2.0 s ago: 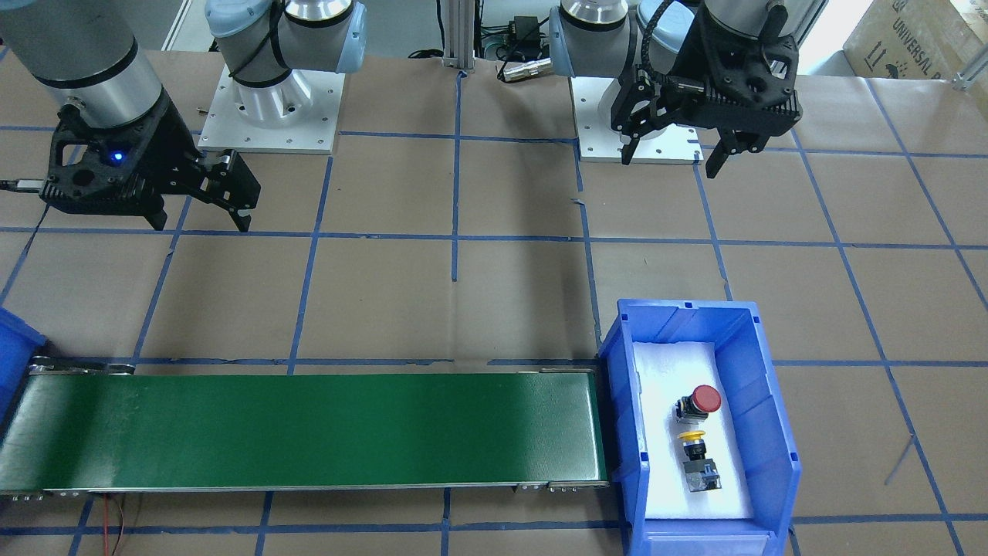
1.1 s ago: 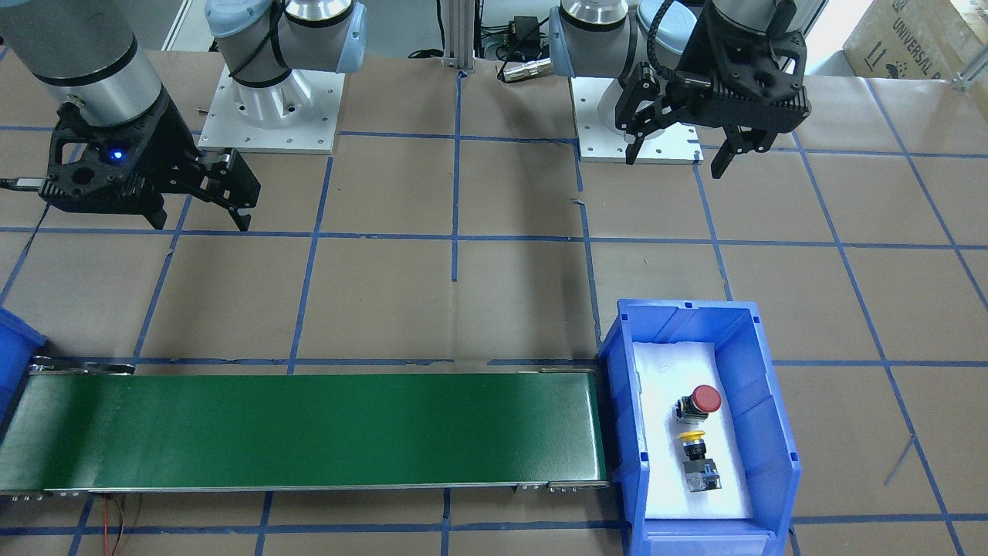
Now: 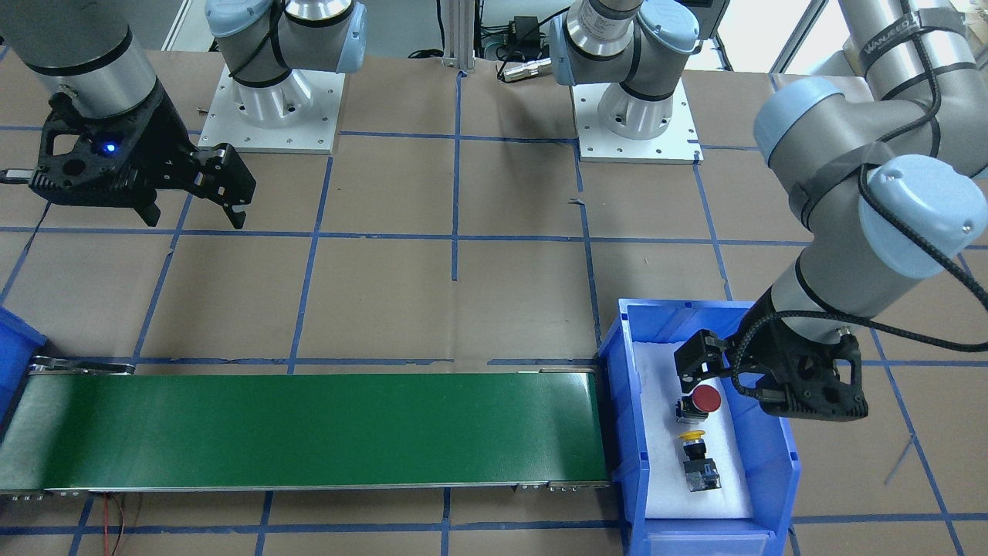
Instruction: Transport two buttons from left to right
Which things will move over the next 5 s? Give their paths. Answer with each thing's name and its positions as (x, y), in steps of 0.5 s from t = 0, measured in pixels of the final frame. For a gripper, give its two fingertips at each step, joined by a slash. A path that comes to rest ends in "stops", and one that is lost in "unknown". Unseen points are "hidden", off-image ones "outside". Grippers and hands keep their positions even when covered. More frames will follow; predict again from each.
yellow-capped push button: (699, 462) (699, 462) (699, 462) (699, 462) (699, 462) (699, 462) (701, 463) (702, 465) (662, 446) (608, 421) (563, 404)
robot's left gripper: (760, 391)/(690, 386) (762, 441)/(695, 439) (746, 463)/(687, 464) (731, 465)/(678, 468) (725, 464)/(673, 466) (725, 464)/(673, 466) (720, 464)/(679, 466) (711, 468)/(690, 470) (741, 428)/(718, 431) (673, 370)/(647, 374) (573, 408)/(549, 411)

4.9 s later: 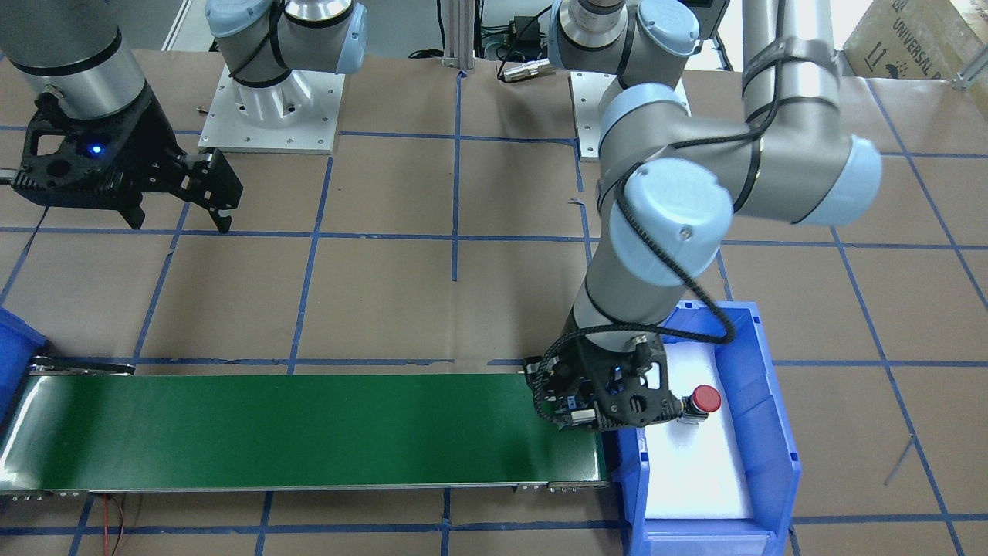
yellow-capped push button: (567, 402) (552, 413) (538, 424) (523, 432) (509, 431) (500, 431) (491, 431) (482, 431) (472, 431) (463, 431) (453, 431)
robot's left gripper: (585, 398)/(560, 402) (559, 426)/(536, 429) (561, 426)/(529, 430) (579, 418)/(515, 427) (601, 419)/(533, 425) (675, 423)/(605, 427) (697, 421)/(626, 423) (733, 401)/(664, 400) (745, 386)/(680, 383) (741, 389)/(678, 385) (735, 395)/(674, 392)
robot's right gripper: (224, 226)/(144, 223) (224, 226)/(144, 223) (225, 226)/(145, 223) (226, 227)/(146, 225) (225, 226)/(145, 225) (214, 225)/(133, 222) (199, 217)/(117, 214) (189, 212)/(105, 209) (161, 206)/(75, 202) (118, 199)/(30, 192) (123, 195)/(36, 188)

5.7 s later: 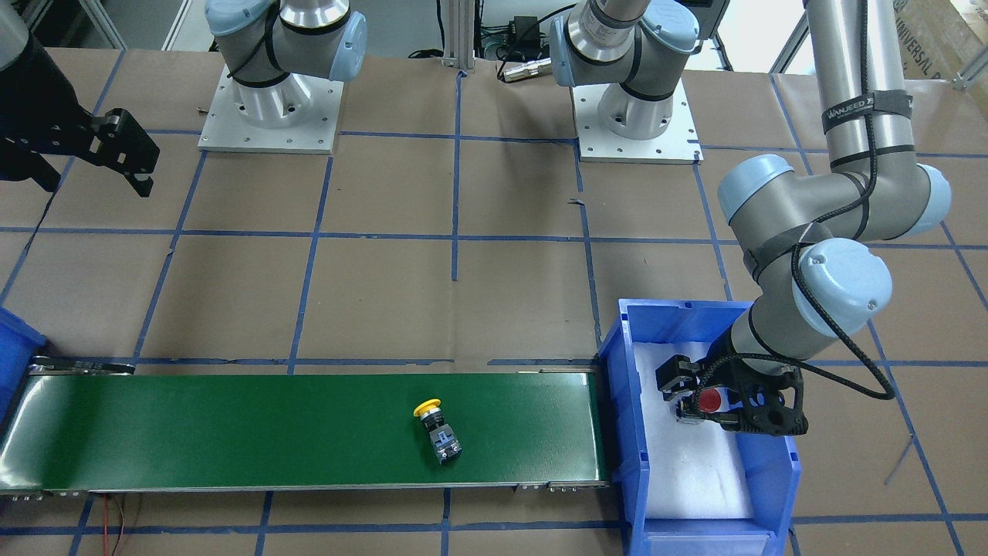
yellow-capped push button: (438, 431) (429, 431) (420, 431) (411, 431) (401, 431) (392, 431) (382, 431) (372, 431) (363, 431) (354, 432) (345, 432)
red-capped push button: (701, 403) (700, 404) (700, 404) (697, 393) (691, 368) (660, 370) (606, 395) (553, 420) (544, 421) (535, 421) (526, 422)
robot's left gripper: (730, 396)/(671, 393) (735, 395)/(676, 393) (729, 396)/(678, 395) (723, 404)/(697, 403) (731, 378)/(703, 380) (658, 344)/(626, 347) (590, 404)/(560, 408) (568, 411)/(540, 415) (572, 412)/(533, 418) (595, 407)/(528, 416) (666, 374)/(593, 375)

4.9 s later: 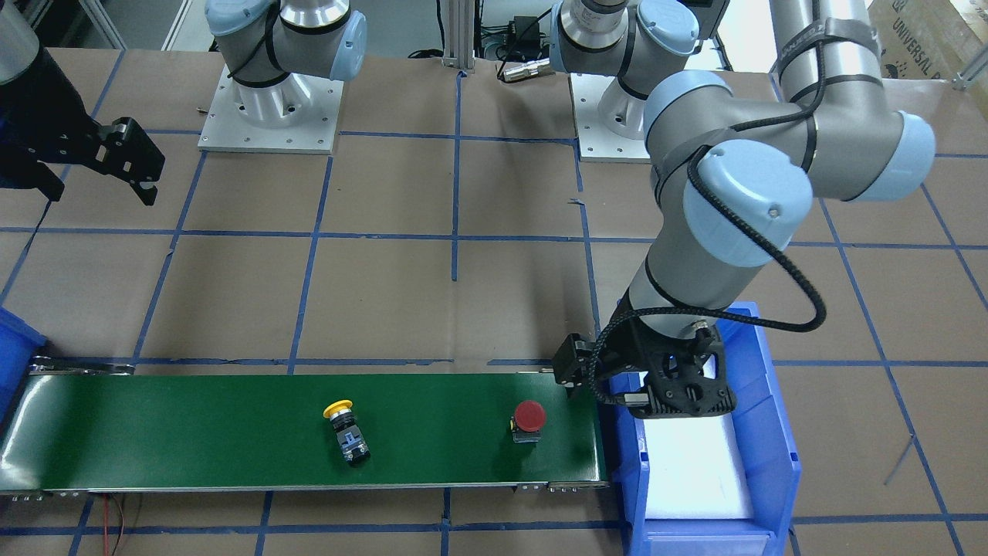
yellow-capped push button: (347, 432) (339, 432) (330, 432) (322, 432) (313, 432) (305, 432) (296, 432) (286, 432) (276, 432) (266, 432) (256, 432)
red-capped push button: (528, 422) (519, 422) (511, 422) (502, 422) (493, 422) (484, 422) (475, 422) (465, 422) (455, 422) (445, 422) (436, 422)
robot's left gripper: (648, 387)/(577, 390) (711, 321)/(640, 321) (735, 266)/(661, 268) (732, 248)/(658, 249) (717, 248)/(644, 242) (711, 237)/(637, 224) stops
robot's right gripper: (150, 198)/(63, 195) (156, 202)/(68, 199) (157, 205)/(70, 201) (158, 208)/(73, 204) (158, 207)/(72, 204) (158, 208)/(72, 204) (156, 207)/(70, 203) (155, 206)/(69, 202) (145, 212)/(58, 208) (97, 299)/(3, 296) (67, 405)/outside

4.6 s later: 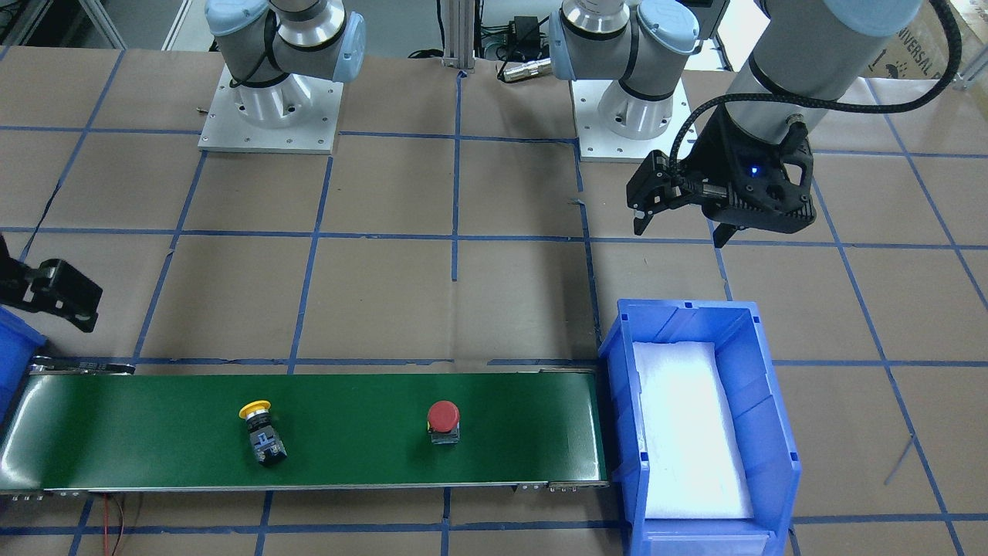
yellow-capped push button: (264, 432) (254, 432) (243, 432) (232, 432) (223, 432) (213, 432) (202, 432) (192, 433) (181, 433) (171, 434) (161, 434)
red-capped push button: (443, 422) (433, 422) (424, 422) (413, 422) (403, 422) (392, 423) (382, 423) (372, 423) (362, 423) (352, 423) (342, 423)
robot's right gripper: (87, 324)/outside (69, 420)/outside (79, 428)/outside (87, 427)/(5, 426) (97, 434)/(17, 437) (101, 435)/(21, 439) (100, 437)/(19, 441) (96, 442)/(14, 448) (98, 445)/(16, 452) (107, 439)/(26, 448) (140, 425)/(65, 438)

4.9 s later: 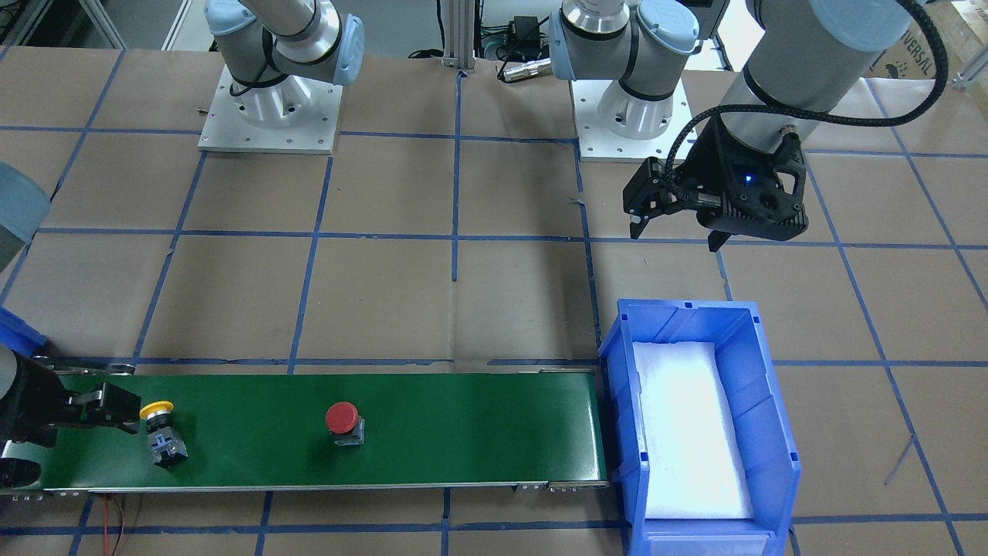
yellow-capped push button: (164, 434) (153, 434) (143, 434) (138, 432) (62, 432) hidden hidden hidden hidden hidden hidden
red-capped push button: (344, 423) (333, 423) (322, 423) (312, 424) (302, 425) (291, 425) (283, 425) (272, 425) (262, 425) (251, 425) (240, 425)
robot's right gripper: (134, 426)/(57, 438) (160, 421)/(89, 435) (173, 427)/(104, 443) (169, 437)/(121, 449) (109, 446)/(80, 452) outside outside outside outside outside outside

